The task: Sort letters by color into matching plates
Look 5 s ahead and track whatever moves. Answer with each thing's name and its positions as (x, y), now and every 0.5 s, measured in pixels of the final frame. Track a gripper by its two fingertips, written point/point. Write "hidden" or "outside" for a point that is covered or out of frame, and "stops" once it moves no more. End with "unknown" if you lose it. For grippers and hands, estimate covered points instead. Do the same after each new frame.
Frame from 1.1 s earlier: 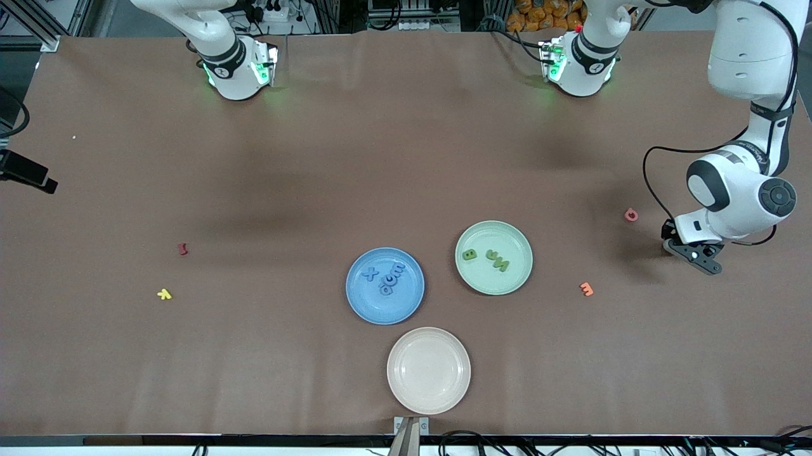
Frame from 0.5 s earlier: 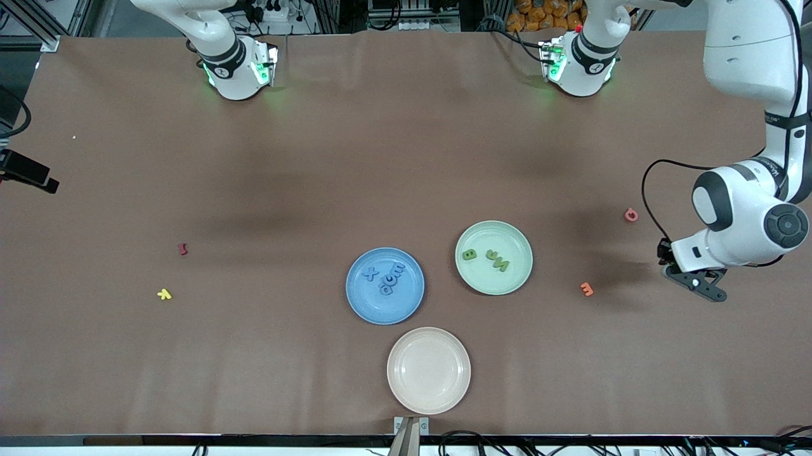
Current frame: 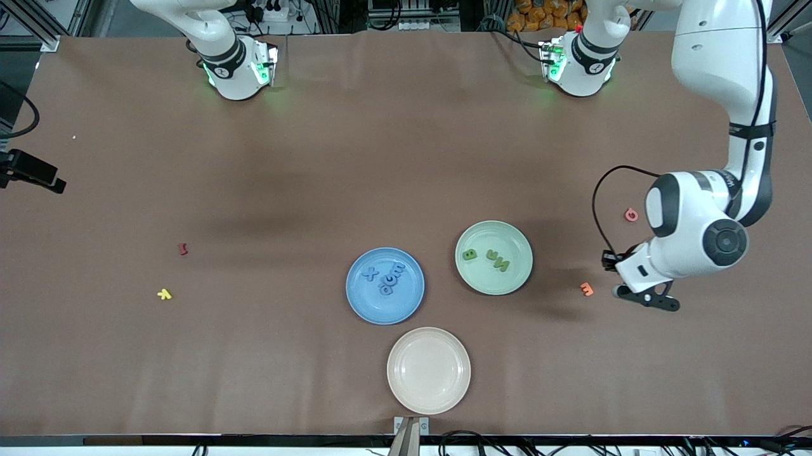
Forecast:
robot's left gripper: (608, 267)/(619, 270) (555, 264)/(565, 265) (506, 253)/(516, 254) (484, 247)/(494, 247) (474, 252)/(503, 252) (519, 263)/(559, 262) (594, 242)/(640, 243) (643, 229)/(690, 229) (664, 224)/(714, 228) (687, 202)/(741, 207) (699, 187)/(755, 193)
robot's right gripper: (10, 183)/(62, 188) (12, 182)/(64, 186) (22, 188)/(72, 192) (27, 184)/(77, 188) (7, 178)/(61, 182) outside/(53, 181) stops

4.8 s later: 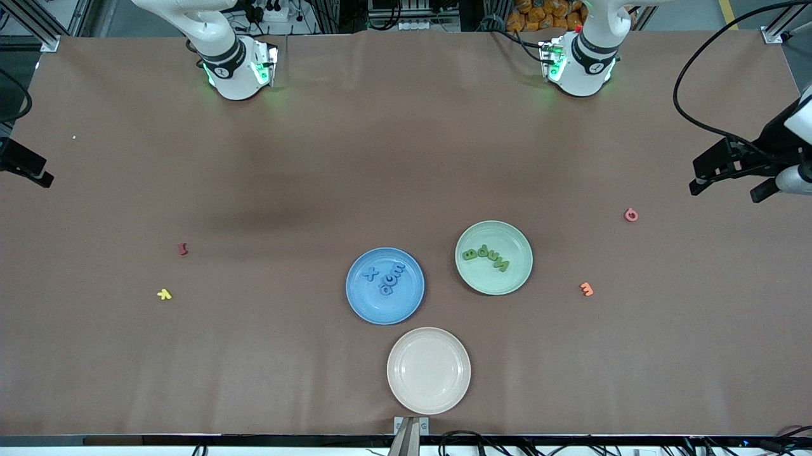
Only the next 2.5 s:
robot's left gripper: (694, 192)/(749, 198) (700, 180)/(757, 186) (714, 177)/(769, 180) (717, 178)/(777, 180) (702, 182)/(759, 184) (704, 182)/(760, 184)

